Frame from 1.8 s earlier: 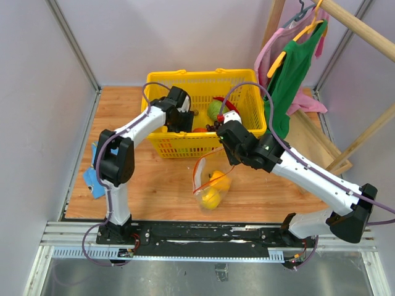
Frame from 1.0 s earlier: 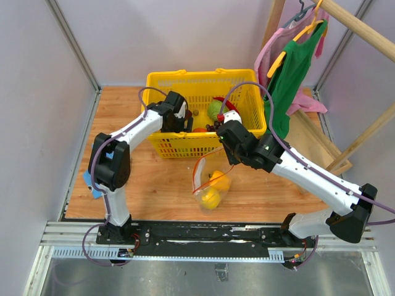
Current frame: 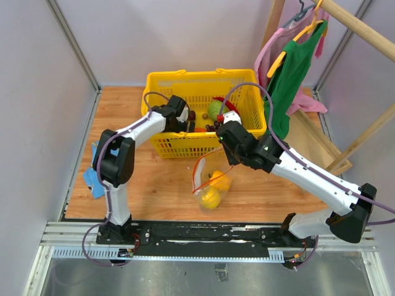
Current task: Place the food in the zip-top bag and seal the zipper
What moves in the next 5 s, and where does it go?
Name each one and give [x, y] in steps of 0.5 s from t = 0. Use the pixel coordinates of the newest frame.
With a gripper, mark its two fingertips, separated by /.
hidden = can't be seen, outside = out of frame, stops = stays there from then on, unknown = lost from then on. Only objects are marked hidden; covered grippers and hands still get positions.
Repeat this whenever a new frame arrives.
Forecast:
bumpy green fruit: hidden hidden [180, 115] [192, 131] [203, 147] [210, 159] [215, 173] [214, 175] [216, 175] stops
robot's left gripper: [177, 147]/[192, 148] [174, 126]/[190, 127] [177, 119]/[193, 121] [198, 136]/[209, 146] [210, 151]/[220, 164] [208, 155]/[219, 169] [205, 156]/[218, 171] [187, 144]/[205, 156] [175, 121]/[197, 128] [167, 120]/[187, 123] [166, 134]/[184, 138]
robot's right gripper: [231, 154]/[232, 154] [231, 153]/[232, 153] [230, 151]/[230, 151] [227, 151]/[227, 151] [225, 151]/[226, 151] [224, 150]/[225, 150] [223, 149]/[224, 149] [224, 149]/[225, 149] [227, 150]/[228, 150] [229, 150]/[230, 150] [230, 150]/[231, 150]

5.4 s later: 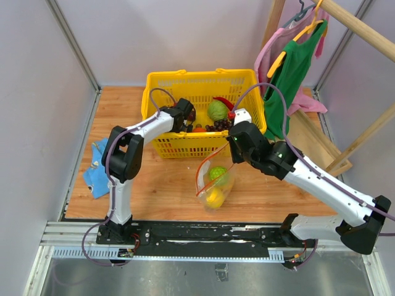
bumpy green fruit: [218, 175] [219, 176] [220, 176] [219, 175] [218, 176] [217, 177] [218, 177] [218, 177] [218, 176] [219, 171] [221, 167]
orange: hidden hidden hidden [179, 115] [189, 127] [204, 146] [209, 160] [214, 171] [217, 185] stops
yellow-orange fruit with stem: [223, 181] [225, 182] [225, 182] [225, 182] [224, 183] [223, 183] [223, 183] [223, 184] hidden [226, 175] [227, 174]
robot's left gripper: [163, 143]/[181, 148] [166, 147]/[182, 150] [166, 132]/[184, 135] [169, 120]/[187, 122] [186, 128]/[202, 138] [206, 145]/[219, 159] [205, 158]/[218, 172] [204, 163]/[218, 179] [205, 164]/[218, 182] [193, 150]/[211, 166] [179, 134]/[201, 143]

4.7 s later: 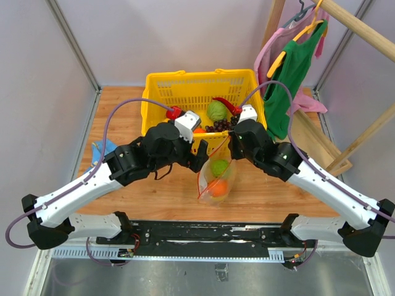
yellow bell pepper: hidden hidden [169, 126] [169, 126] hidden hidden hidden [175, 102] [188, 110] [204, 129] [215, 152]
robot's left gripper: [188, 143]/[209, 156] [170, 124]/[193, 131] [162, 118]/[183, 121] [163, 124]/[181, 126] [163, 129]/[181, 130] [164, 127]/[179, 128] [164, 120]/[180, 121] [169, 109]/[186, 112] [179, 111]/[195, 117] [201, 134]/[214, 145] [210, 151]/[220, 166]

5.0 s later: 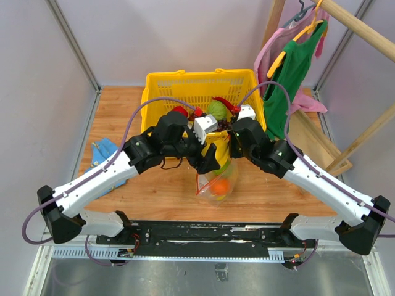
bumpy green fruit: [222, 167] hidden hidden [225, 165] [223, 165] [223, 164] [229, 166] [223, 171] [219, 173] stops
orange: [219, 186] [222, 186] [224, 186] [224, 188] [220, 188] [216, 187] [219, 188] [211, 190] [205, 188] stops
yellow bell pepper: [216, 153] [219, 161] [221, 168] [222, 172] [220, 171] [218, 170] [217, 170] [211, 171] stops
yellow lemon: [219, 191] hidden hidden hidden hidden [202, 186] hidden [200, 187] [194, 181] stops
robot's left gripper: [210, 152]/[220, 166] [210, 159]/[220, 174] [210, 160]/[222, 177] [197, 156]/[213, 170] [203, 172]/[207, 175] [207, 160]/[207, 160] [206, 167]/[206, 167] [206, 165]/[206, 165] [206, 164]/[206, 164] stops
robot's right gripper: [229, 145]/[229, 145] [230, 143]/[230, 142] [230, 143]/[230, 143] [230, 144]/[230, 144] [230, 144]/[231, 144] [245, 141]/[246, 141] [242, 146]/[243, 145] [241, 145]/[245, 144] [238, 156]/[245, 154] [238, 160]/[253, 152] [226, 164]/[234, 149]

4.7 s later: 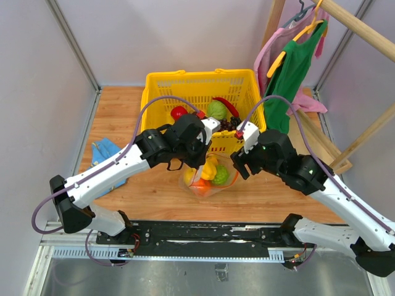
clear zip-top bag with orange zipper: [209, 175] [211, 176] [216, 175] [224, 174] [229, 173] [229, 173] [228, 173] [227, 173] [226, 172] [225, 171] [223, 170]
bumpy green fruit: [218, 175] [221, 177] [229, 176] [237, 176] [241, 178] [241, 177] [240, 177] [240, 177] [239, 177] [237, 176] [235, 177]
orange: [201, 186] [204, 190] [211, 188] [217, 186] [222, 185] [221, 185] [221, 186] [222, 186] [221, 186] [219, 184] [216, 183]
yellow bell pepper: [208, 168] [209, 171] [216, 170] [224, 167] [228, 166] [227, 166] [227, 166] [227, 166] [227, 165] [226, 164] [224, 163]
white garlic bulb: hidden hidden hidden hidden [188, 128] [187, 128] [187, 128] [183, 123] [178, 111] [182, 114] [194, 130]
yellow-orange fruit with stem: hidden hidden [225, 165] [236, 165] [241, 166] [241, 166] [240, 166] [239, 166] [238, 165] [236, 165] hidden
robot's left gripper: [205, 162]/[205, 162] [206, 163]/[206, 163] [206, 157]/[208, 159] [189, 125]/[205, 132] [173, 115]/[191, 117] [173, 127]/[188, 127] [180, 131]/[186, 131] [179, 128]/[179, 128] [174, 110]/[174, 110] [177, 116]/[177, 116] [193, 132]/[193, 132]
robot's right gripper: [234, 164]/[248, 151] [224, 161]/[229, 152] [232, 153]/[232, 152] [243, 156]/[243, 155] [243, 156]/[243, 155] [241, 155]/[241, 155] [239, 155]/[239, 154] [237, 154]/[237, 154] [235, 154]/[236, 154] [235, 151]/[235, 151] [232, 150]/[232, 150]

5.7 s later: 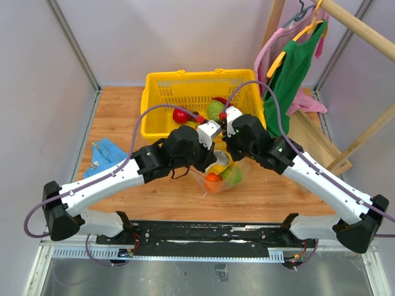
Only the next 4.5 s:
clear zip-top bag with orange zipper: [221, 169] [223, 168] [223, 168] [223, 168] [219, 167] [210, 164] [205, 164] [202, 166] stops
bumpy green fruit: [232, 175] [233, 175] [233, 175] [234, 176] [229, 175] [220, 174] [215, 172] [211, 170] stops
orange: [213, 183] [215, 183] [215, 183] [214, 182] [209, 181] [200, 178] [193, 176] [188, 174] stops
yellow bell pepper: [220, 163] [222, 162] [222, 161] [223, 161] [218, 159] [210, 156] [205, 157] [203, 160] stops
white garlic bulb: [220, 159] [227, 160] [229, 166] [227, 173] [223, 174] [216, 170] [211, 171] [207, 175] stops
yellow lemon: hidden hidden hidden hidden hidden [189, 168] [189, 166] [189, 162] stops
yellow-orange fruit with stem: hidden [233, 164] [233, 164] [233, 164] [225, 163] [210, 160] hidden hidden hidden hidden
robot's left gripper: [216, 159]/[216, 159] [224, 159]/[225, 161] [220, 156]/[230, 165] [195, 153]/[211, 166] [187, 160]/[195, 165] [185, 154]/[185, 154] [180, 152]/[180, 152] [182, 150]/[182, 150] [182, 150]/[182, 150] [179, 148]/[179, 148]
robot's right gripper: [228, 148]/[228, 148] [230, 147]/[230, 147] [230, 148]/[231, 147] [229, 146]/[231, 145] [230, 146]/[231, 145] [233, 143]/[235, 142] [227, 147]/[235, 139] [234, 173]/[243, 157] [227, 179]/[233, 164] [226, 169]/[226, 168]

